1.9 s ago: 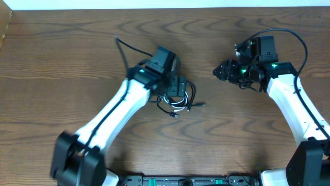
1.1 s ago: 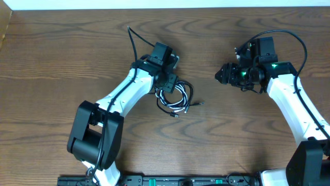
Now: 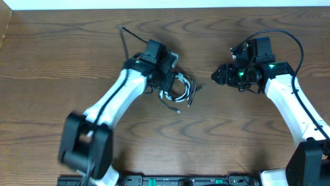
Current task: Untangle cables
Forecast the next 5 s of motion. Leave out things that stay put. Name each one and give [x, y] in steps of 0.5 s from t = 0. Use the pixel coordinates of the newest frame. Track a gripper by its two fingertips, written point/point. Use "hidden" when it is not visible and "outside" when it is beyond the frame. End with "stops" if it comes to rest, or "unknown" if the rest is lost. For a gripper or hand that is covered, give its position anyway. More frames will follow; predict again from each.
white cable: [176, 88] [185, 81] [192, 85] [193, 82] [193, 77] [185, 70] [170, 72] [193, 79] [182, 68] [182, 65] [164, 77]
black cable: [176, 90] [187, 83] [195, 85] [196, 82] [196, 77] [195, 73] [171, 72] [197, 80] [180, 70] [181, 70] [161, 81]
black cable: [181, 88] [191, 80] [197, 85] [198, 83] [197, 78] [188, 74] [172, 72] [201, 83] [185, 71] [185, 68] [167, 76]
robot's left gripper: [170, 81]/[171, 82] [176, 75]/[177, 76] [183, 79]/[184, 79] [196, 77]/[197, 78] [193, 61]/[193, 62] [179, 54]/[179, 54] [181, 60]/[181, 60] [193, 62]/[193, 62] [196, 48]/[196, 48] [176, 36]/[176, 36] [168, 53]/[168, 53]
robot's right gripper: [212, 77]/[223, 80] [206, 74]/[216, 76] [207, 75]/[218, 76] [204, 69]/[214, 68] [208, 74]/[208, 74] [236, 85]/[236, 85] [225, 77]/[237, 79] [204, 70]/[213, 69] [186, 61]/[196, 62] [206, 72]/[214, 75] [215, 82]/[223, 85]

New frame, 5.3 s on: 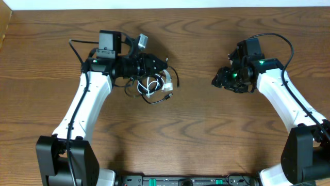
white cable: [153, 84] [156, 88] [155, 88] [157, 90] [165, 85] [174, 76] [181, 73] [188, 71] [195, 71] [192, 75] [210, 86]
black cable: [149, 87] [149, 88] [149, 88] [151, 90] [160, 85] [171, 73] [179, 73] [187, 73] [194, 74] [198, 81] [211, 80]
black cable: [157, 81] [159, 80] [159, 80] [161, 81] [167, 77] [174, 69] [182, 68] [190, 68] [195, 71] [199, 79] [212, 77]
robot's left gripper: [160, 69]/[168, 67] [139, 80]/[155, 79] [141, 77]/[152, 82] [143, 79]/[149, 82] [152, 87]/[153, 88] [169, 61]/[170, 61] [184, 53]/[185, 53] [190, 49]/[190, 49] [191, 48]/[192, 48] [189, 46]/[189, 46] [168, 62]/[169, 62]
robot's right gripper: [213, 82]/[225, 86] [213, 83]/[226, 87] [213, 83]/[226, 87] [213, 83]/[226, 88] [202, 77]/[211, 78] [193, 69]/[203, 68] [190, 68]/[199, 70] [191, 62]/[197, 63] [188, 67]/[191, 67] [191, 84]/[192, 84] [219, 83]/[219, 83]

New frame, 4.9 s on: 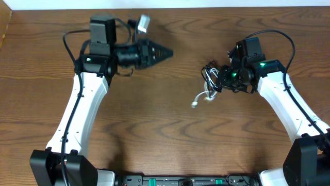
white cable: [209, 85] [209, 93] [205, 100] [205, 100] [205, 100] [204, 97] [205, 91] [210, 86] [203, 87] stops
black cable: [211, 79] [207, 88] [202, 97] [202, 97] [201, 97] [200, 94] [202, 88] [213, 83] [199, 85] stops
black cable: [212, 76] [210, 85] [207, 94] [207, 94] [207, 94] [207, 91] [208, 84] [215, 75] [206, 77] stops
robot's left gripper: [172, 55]/[172, 55] [159, 66]/[165, 65] [185, 77]/[192, 78] [187, 91]/[194, 90] [191, 97]/[195, 96] [191, 96]/[192, 96] [203, 81]/[204, 81] [212, 76]/[212, 76] [207, 71]/[207, 71] [186, 71]/[195, 70] [184, 81]/[190, 79]
robot's right gripper: [218, 82]/[218, 82] [211, 86]/[224, 88] [224, 83]/[236, 86] [224, 85]/[236, 88] [224, 87]/[237, 89] [218, 85]/[229, 87] [206, 82]/[215, 82] [215, 78]/[226, 81] [221, 86]/[232, 89] [225, 87]/[236, 91] [225, 88]/[236, 92]

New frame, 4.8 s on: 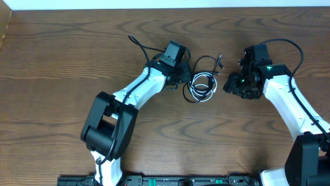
white cable: [203, 87] [204, 87] [207, 87] [208, 87] [208, 87] [208, 89] [206, 85] [206, 80] [207, 87] [207, 92] [207, 93]
black cable: [199, 85] [201, 86] [203, 86] [204, 86] [205, 86] [205, 87] [204, 86] [206, 82] [205, 87] [204, 90] [204, 91]
black cable: [206, 77] [207, 77] [209, 77] [210, 78] [210, 78] [212, 80] [211, 80] [212, 77] [211, 82] [210, 86] [210, 86]
robot's left gripper: [184, 77]/[191, 75] [186, 84]/[192, 82] [192, 84]/[199, 83] [190, 82]/[198, 81] [194, 85]/[202, 83] [197, 87]/[198, 87] [199, 80]/[200, 80] [208, 74]/[209, 74] [198, 61]/[199, 61] [190, 70]/[192, 70] [191, 86]/[201, 84]
robot's right gripper: [225, 88]/[236, 92] [225, 89]/[236, 93] [224, 89]/[237, 92] [224, 89]/[237, 93] [225, 90]/[237, 94] [225, 90]/[237, 94] [215, 85]/[224, 86] [213, 80]/[223, 83] [225, 91]/[229, 93] [218, 88]/[225, 90] [218, 92]/[227, 95]

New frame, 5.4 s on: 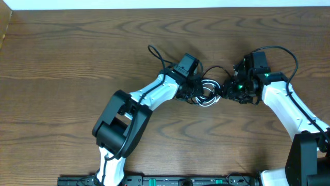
white cable: [208, 93] [209, 94] [211, 90] [217, 93] [206, 95] [208, 86] [208, 86] [209, 87] [202, 89] [189, 93] [193, 95]
black cable: [205, 91] [207, 91] [211, 89] [219, 89] [209, 91] [210, 84] [210, 84] [210, 85] [202, 87] [189, 90] [195, 93]
black cable: [211, 86] [213, 87] [216, 84] [221, 88] [211, 89] [213, 82] [213, 82] [214, 82] [207, 83] [193, 87] [197, 90]
robot's left gripper: [195, 93]/[203, 92] [199, 93]/[200, 93] [209, 84]/[210, 84] [202, 73]/[202, 73] [198, 78]/[198, 78] [178, 68]/[183, 69] [204, 84]/[209, 88] [212, 82]/[216, 84] [199, 84]/[200, 84] [187, 86]/[188, 85] [194, 89]/[194, 89]
robot's right gripper: [219, 93]/[229, 96] [219, 93]/[229, 96] [216, 90]/[225, 92] [231, 97]/[231, 97] [215, 96]/[215, 96] [214, 88]/[214, 88] [213, 88]/[213, 88] [214, 88]/[214, 88] [217, 84]/[222, 87] [189, 88]/[196, 87] [198, 84]/[202, 83]

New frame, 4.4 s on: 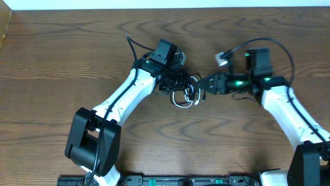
white cable: [188, 92] [192, 94] [196, 96] [200, 95] [204, 94] [205, 96] [205, 96] [204, 94] [202, 92] [206, 94] [207, 95]
black cable: [188, 89] [193, 92] [199, 95] [203, 95] [208, 95] [212, 98] [212, 98] [210, 97] [207, 98] [209, 100] [213, 99]
black cable: [192, 87] [196, 89] [199, 91] [202, 92] [204, 92] [206, 93] [206, 93] [201, 89] [194, 82] [200, 84] [205, 83]
robot's left gripper: [188, 86]/[188, 86] [191, 88]/[192, 87] [194, 86]/[195, 86] [167, 66]/[168, 66] [165, 81]/[169, 81] [188, 74]/[205, 78] [204, 90]/[215, 99] [196, 84]/[197, 84] [155, 88]/[156, 88] [153, 87]/[162, 87] [180, 81]/[191, 85]
robot's right gripper: [196, 84]/[202, 84] [191, 86]/[200, 84] [229, 97]/[229, 97] [251, 100]/[251, 100] [236, 100]/[236, 100] [236, 101]/[236, 101] [236, 100]/[236, 100] [235, 100]/[235, 100] [240, 105]/[240, 105] [240, 104]/[243, 105] [221, 84]/[228, 86]

